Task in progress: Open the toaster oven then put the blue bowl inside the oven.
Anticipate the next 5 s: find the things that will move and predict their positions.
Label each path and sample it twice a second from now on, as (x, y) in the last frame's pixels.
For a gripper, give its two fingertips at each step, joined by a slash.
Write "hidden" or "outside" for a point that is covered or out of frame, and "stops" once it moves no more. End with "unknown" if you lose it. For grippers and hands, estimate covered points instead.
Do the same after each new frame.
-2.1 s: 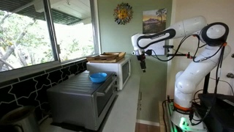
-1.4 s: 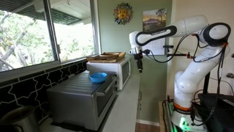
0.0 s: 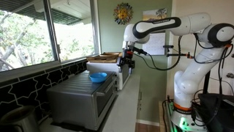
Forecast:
toaster oven door: (105, 96) (105, 96) (105, 96) (106, 96) (106, 97) (107, 97) (108, 98) (109, 98) (110, 99) (112, 101) (115, 103)
gripper: (130, 74)/(121, 73) (126, 78)/(115, 76) (124, 82)/(113, 78) (124, 84)/(113, 80) (123, 85)/(113, 81) (126, 86)/(116, 82) (131, 89)/(120, 86) (133, 87)/(122, 83) (134, 87)/(123, 83) (138, 89)/(127, 86) (143, 90)/(132, 89)

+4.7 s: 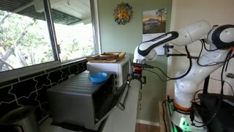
blue bowl: (98, 77) (98, 77) (98, 77) (98, 77) (98, 77) (98, 77) (98, 77) (98, 77) (98, 77) (99, 77) (107, 79)
toaster oven door: (113, 102) (116, 105) (117, 107) (118, 110) (118, 111) stops
gripper: (141, 89)/(129, 87) (145, 90)/(133, 90) (146, 90)/(135, 89) (146, 89)/(135, 88) (144, 82)/(133, 80) (138, 76)/(127, 73) (121, 74)/(110, 72) (110, 74)/(100, 73) (106, 75)/(101, 75) (107, 75)/(106, 75) (115, 75)/(114, 75)

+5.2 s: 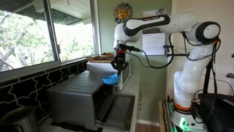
blue bowl: (111, 80) (116, 83) (121, 86) (117, 88) (111, 89) (107, 90) (105, 89) (104, 89) stops
gripper: (119, 76)/(119, 76) (129, 82)/(128, 82) (131, 84)/(130, 84) (123, 87)/(123, 87) (118, 89)/(118, 88) (114, 89)/(113, 89) (111, 89)/(111, 89) (110, 90)/(109, 90) (110, 91)/(108, 90) (114, 95)/(107, 90) (115, 92)/(106, 85)

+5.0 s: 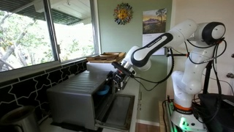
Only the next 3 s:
gripper: (115, 92)/(106, 85) (116, 91)/(107, 84) (126, 92)/(114, 88) (132, 90)/(120, 87) (132, 88)/(121, 86) (133, 78)/(124, 77) (134, 71)/(127, 71)

